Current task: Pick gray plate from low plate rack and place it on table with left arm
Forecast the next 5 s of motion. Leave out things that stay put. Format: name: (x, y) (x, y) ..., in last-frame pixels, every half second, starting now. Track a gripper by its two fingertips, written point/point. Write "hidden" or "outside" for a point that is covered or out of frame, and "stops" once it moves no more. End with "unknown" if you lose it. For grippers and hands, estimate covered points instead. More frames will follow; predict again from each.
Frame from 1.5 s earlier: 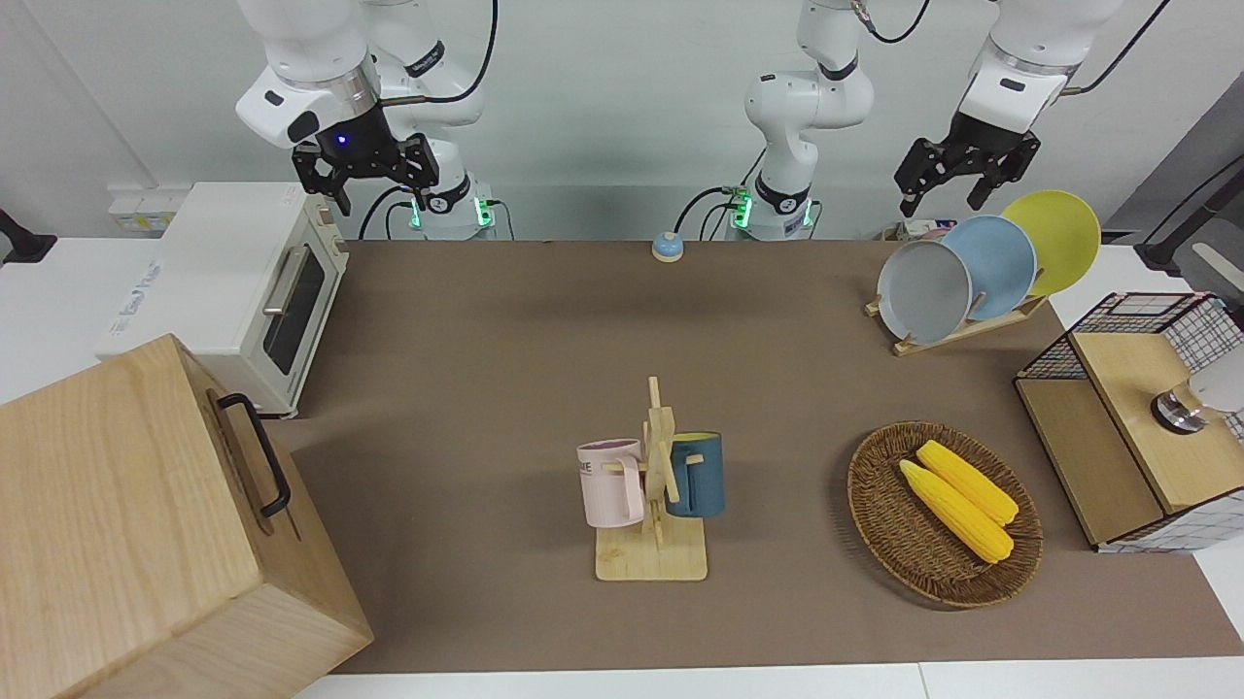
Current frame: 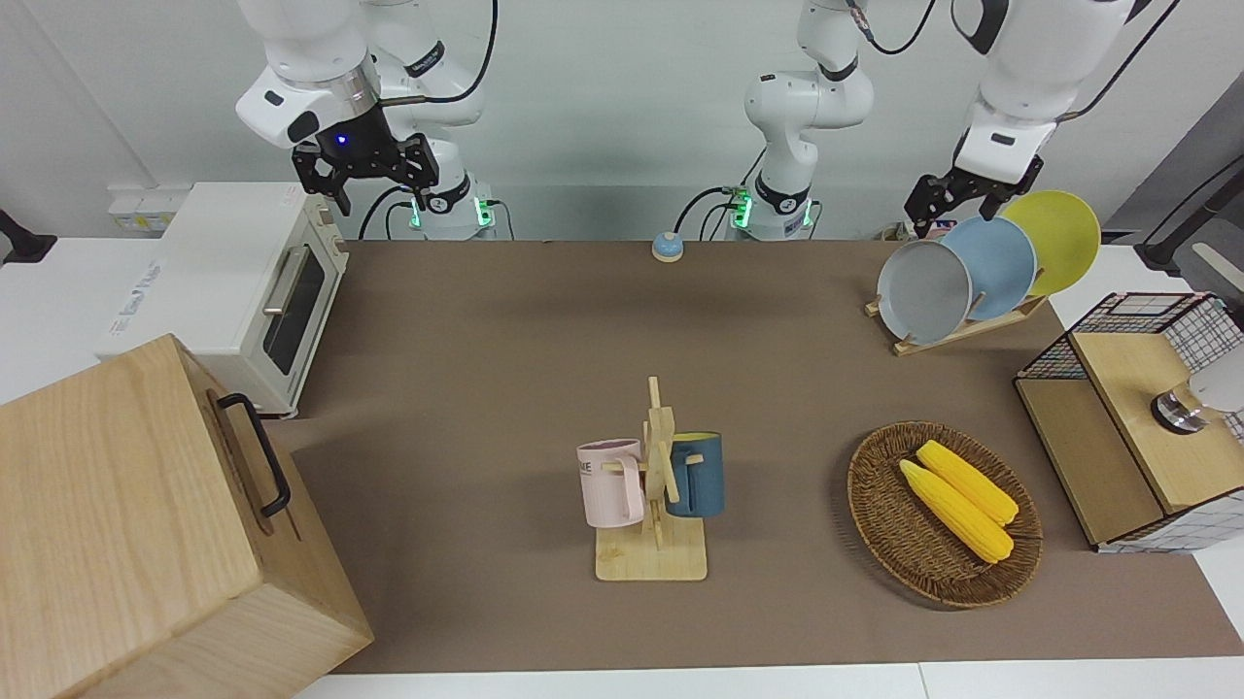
gray plate: (923, 291) (923, 291) (923, 291) (923, 291) (926, 291) (937, 279) (899, 284) (843, 305) (816, 327) (811, 346) (811, 348)
robot's left gripper: (924, 239)/(985, 221) (935, 261)/(995, 239) (936, 268)/(991, 248) (944, 271)/(977, 259) (960, 269)/(965, 267) (977, 255)/(982, 252) (939, 248)/(944, 246) (862, 300)/(866, 299) (842, 309)/(861, 304) (844, 307)/(893, 295) (879, 289)/(933, 276)

